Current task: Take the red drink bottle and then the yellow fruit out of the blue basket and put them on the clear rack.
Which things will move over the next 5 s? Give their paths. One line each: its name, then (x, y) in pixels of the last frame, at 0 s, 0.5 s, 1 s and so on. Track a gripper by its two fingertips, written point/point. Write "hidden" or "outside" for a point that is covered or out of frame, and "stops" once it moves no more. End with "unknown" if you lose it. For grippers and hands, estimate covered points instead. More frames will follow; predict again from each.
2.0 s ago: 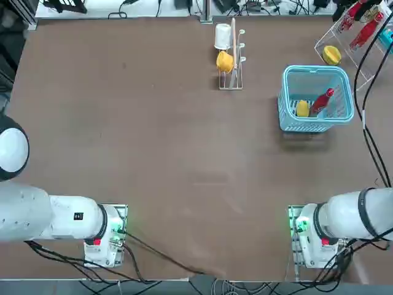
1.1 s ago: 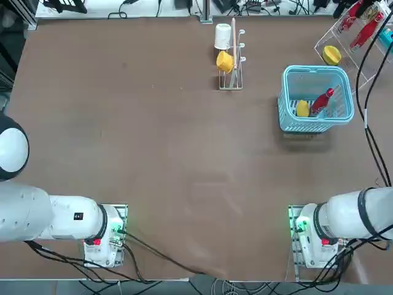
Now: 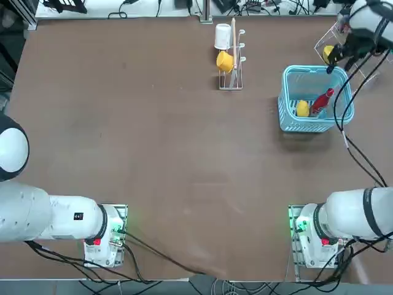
red drink bottle: (321, 102) (321, 102) (321, 102) (321, 102) (321, 102) (321, 102) (328, 90) (345, 59) (361, 52) (368, 51) (374, 49)
right gripper: (329, 73)/(346, 69) (324, 88)/(341, 85) (323, 92)/(339, 90) (322, 95)/(335, 93) (323, 97)/(332, 95) (324, 97)/(332, 95) (332, 81)/(341, 79) (352, 47)/(361, 45) (369, 39)/(377, 38) (376, 40)/(384, 39) (383, 39)/(389, 39)

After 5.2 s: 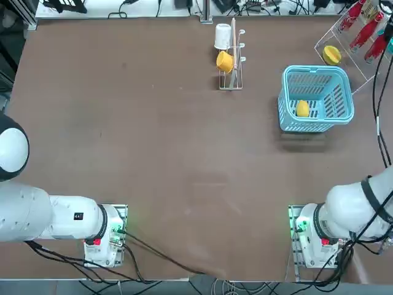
right gripper: (386, 38)/(392, 39) (387, 41)/(392, 42) (387, 46)/(392, 46) (385, 47)/(392, 49) (385, 45)/(392, 47) (386, 42)/(392, 45) outside (330, 34)/(350, 29) (321, 52)/(340, 49) (313, 77)/(330, 76) (307, 90)/(324, 89)

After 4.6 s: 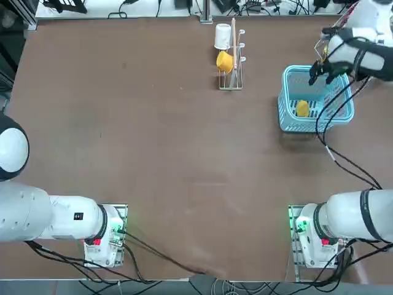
yellow lemon: (302, 109) (302, 109) (302, 109) (302, 109) (302, 109) (302, 109) (302, 110) (302, 110) (303, 109) (305, 107) (318, 90)
right gripper: (311, 84)/(328, 82) (306, 93)/(322, 92) (301, 102)/(316, 101) (300, 105)/(314, 104) (298, 108)/(313, 108) (296, 109)/(311, 110) (296, 110)/(309, 112) (295, 111)/(309, 112) (297, 108)/(310, 109) (298, 104)/(312, 105) (310, 87)/(327, 87)

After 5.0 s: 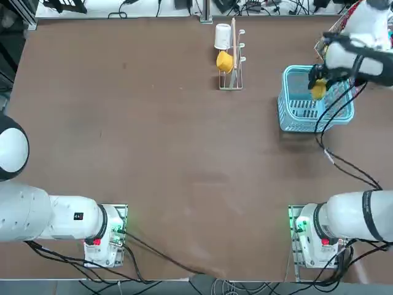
yellow lemon: (318, 90) (338, 64) (350, 54) (357, 52) (356, 58) (350, 66) (350, 68) (350, 69) (345, 68) (341, 67) (341, 67)
right gripper: (310, 87)/(327, 87) (329, 63)/(349, 60) (340, 56)/(359, 49) (346, 56)/(365, 47) (346, 63)/(363, 54) (341, 69)/(357, 61) (341, 70)/(357, 63) (340, 69)/(358, 63) (340, 63)/(358, 55) (340, 55)/(357, 45) (338, 39)/(356, 32)

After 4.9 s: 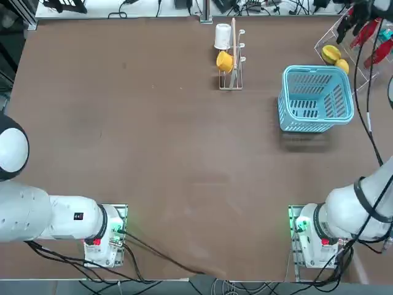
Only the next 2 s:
right gripper: (338, 42)/(356, 34) (338, 29)/(357, 24) (337, 20)/(358, 17) (338, 22)/(361, 20) (340, 26)/(363, 24)

